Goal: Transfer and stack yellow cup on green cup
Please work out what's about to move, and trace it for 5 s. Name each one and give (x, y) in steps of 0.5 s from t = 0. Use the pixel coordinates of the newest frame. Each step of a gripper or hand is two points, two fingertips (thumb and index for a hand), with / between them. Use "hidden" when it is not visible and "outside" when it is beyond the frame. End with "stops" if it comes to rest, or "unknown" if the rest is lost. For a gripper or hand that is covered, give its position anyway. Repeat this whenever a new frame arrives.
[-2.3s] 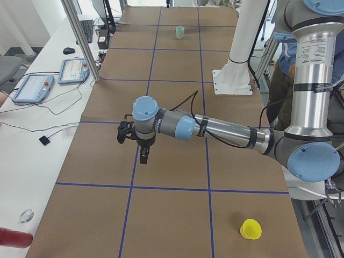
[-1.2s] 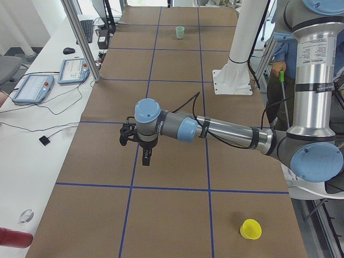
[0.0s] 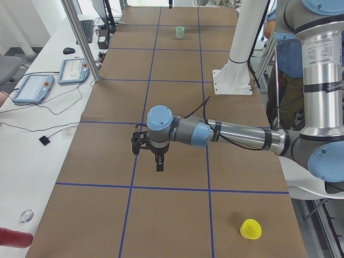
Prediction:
grabber stick with green handle: (277, 89) (278, 78) (279, 67) hidden (284, 82) (284, 85) (284, 90) stops
hand on the right: outside outside outside (302, 67)/(300, 71) (298, 66)/(295, 71) (294, 67)/(292, 74) (293, 69)/(291, 78) (292, 71)/(290, 81) stops
robot's left gripper: (161, 168)/(159, 150) (164, 168)/(155, 154) (174, 175)/(159, 168) (201, 187)/(183, 188) (222, 204)/(204, 208) (241, 210)/(223, 217) (249, 215)/(232, 223) (253, 223)/(236, 231) (257, 225)/(240, 235) (259, 229)/(245, 238) (260, 234)/(248, 242)
robot's right gripper: (171, 10)/(172, 5) (173, 11)/(173, 8) (173, 12)/(173, 9) (173, 14)/(173, 11) (173, 14)/(173, 11) (173, 14)/(173, 11) (173, 15)/(173, 12) (173, 15)/(173, 12) (174, 16)/(173, 13) stops

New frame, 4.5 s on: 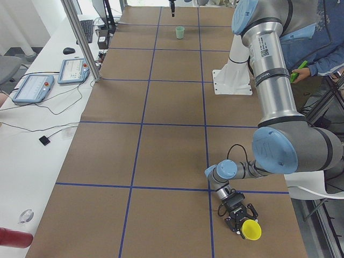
yellow cup: (250, 230) (253, 234) (236, 222) (216, 209) (191, 176) (158, 121) (148, 78) (158, 57) (168, 51) (173, 47) (175, 43)
grabber stick with green handle: (284, 92) (283, 91) (281, 96) (280, 102) (280, 101) (285, 94) (284, 88) (283, 88) (288, 93) (291, 97) (292, 101)
hand on the left: outside outside outside outside outside (278, 48)/(276, 52) (289, 54)/(285, 58) (298, 59)/(294, 63) (294, 55)/(291, 59) (294, 53)/(291, 57) (297, 53)/(293, 56)
hand on the right: (292, 71)/(291, 81) (292, 70)/(291, 81) outside outside outside (293, 71)/(291, 79) (294, 69)/(292, 77) (294, 69)/(292, 76) (292, 74)/(291, 81) (291, 82)/(291, 87) (291, 91)/(293, 95)
robot's left gripper: (259, 230)/(245, 238) (261, 234)/(248, 242) (264, 237)/(250, 243) (243, 226)/(227, 227) (195, 192)/(181, 187) (155, 139)/(148, 132) (143, 85)/(143, 78) (157, 61)/(164, 56) (167, 52)/(176, 49) (170, 46)/(179, 44) (171, 44)/(180, 42)
robot's right gripper: (174, 18)/(173, 15) (174, 19)/(173, 16) (174, 19)/(173, 16) (174, 18)/(173, 15) (174, 18)/(174, 15) (174, 18)/(173, 15) (173, 18)/(172, 14) (171, 17)/(170, 13) (168, 16)/(167, 13) (168, 21)/(167, 21) (172, 27)/(172, 29)

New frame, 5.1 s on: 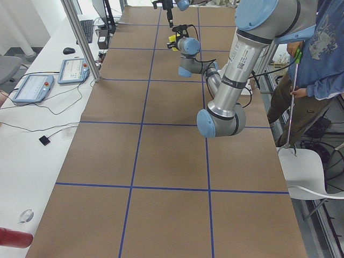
yellow cup: (175, 42) (175, 43) (175, 43) (176, 43) (176, 43) (176, 43) (176, 43) (176, 43) (177, 42) (174, 37) (171, 32)
grabber stick with green handle: (292, 101) (295, 110) (297, 120) (299, 129) (300, 129) (300, 129) (306, 122) (324, 95) (325, 69) stops
hand on the left: (297, 53)/(293, 56) (300, 61)/(295, 65) (303, 69)/(297, 74) (305, 78)/(299, 82) (302, 76)/(296, 81) (299, 74)/(293, 80) (295, 74)/(290, 79) (291, 77)/(287, 82) (289, 82)/(285, 87) (287, 82)/(283, 87) (285, 82)/(282, 87)
hand on the right: (291, 92)/(293, 96) (294, 102)/(295, 106) (296, 112)/(297, 115) (299, 121)/(298, 125) (298, 119)/(299, 123) (298, 117)/(299, 121) (302, 109)/(302, 113) (315, 85)/(310, 90) (317, 68)/(314, 74) stops
robot's right gripper: (173, 28)/(172, 29) (175, 31)/(175, 33) (176, 34)/(177, 35) (176, 36)/(177, 37) (176, 37)/(177, 38) (178, 40)/(178, 41) (178, 40)/(179, 41) (179, 42)/(179, 42) (179, 41)/(179, 42) (179, 40)/(179, 40) (173, 32)/(173, 32)

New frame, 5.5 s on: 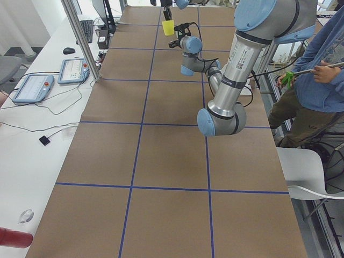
yellow cup: (168, 28) (171, 25) (175, 22) (177, 21) (179, 22) (180, 23) (180, 25) (180, 26) (180, 28) stops
grabber stick with green handle: (324, 68) (323, 66) (323, 64) (322, 63) (322, 63) (322, 63) (322, 57) (322, 54) hidden hidden hidden
hand on the left: (283, 82)/(280, 87) (286, 77)/(282, 82) (289, 72)/(284, 77) (292, 69)/(286, 74) (293, 71)/(288, 75) (294, 73)/(289, 77) (295, 75)/(291, 79) (296, 77)/(292, 81) outside outside outside
hand on the right: (316, 67)/(312, 72) (324, 63)/(321, 68) (332, 60)/(331, 64) (338, 56)/(337, 61) (338, 54)/(334, 59) (338, 50)/(331, 57) (338, 38)/(333, 45) (339, 31)/(334, 39) outside outside outside
robot's left gripper: (172, 44)/(184, 40) (172, 45)/(184, 40) (171, 45)/(183, 40) (170, 45)/(182, 41) (170, 45)/(182, 40) (170, 45)/(182, 40) (170, 45)/(182, 40) (170, 45)/(182, 40) (167, 48)/(178, 44) (145, 72)/(155, 67) (131, 103)/(139, 96)
robot's right gripper: (166, 23)/(166, 23) (169, 22)/(169, 22) (175, 19)/(175, 19) (180, 20)/(180, 20) (182, 21)/(182, 21) (182, 22)/(183, 22) (183, 23)/(183, 23) (182, 24)/(182, 24) (179, 24)/(182, 21) (173, 15)/(176, 12) (171, 12)/(173, 8)

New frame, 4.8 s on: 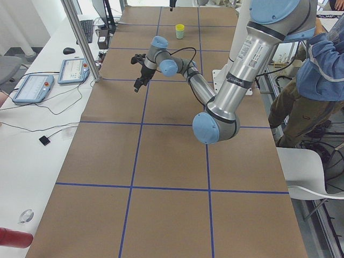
grabber stick with green handle: hidden hidden hidden hidden hidden hidden hidden (288, 47) (289, 52) (292, 60) (294, 68)
hand on the left: outside outside outside outside (294, 75)/(291, 79) outside outside (273, 26)/(270, 28) outside outside outside
robot's left gripper: (137, 91)/(145, 85) (128, 121)/(135, 110) (133, 156)/(141, 140) (142, 179)/(150, 161) (147, 184)/(154, 165) (146, 180)/(154, 162) (146, 178)/(154, 160) (148, 178)/(155, 160) (148, 177)/(155, 159) stops
robot's right gripper: (172, 12)/(174, 9) (167, 9)/(169, 5) (165, 4)/outside stops

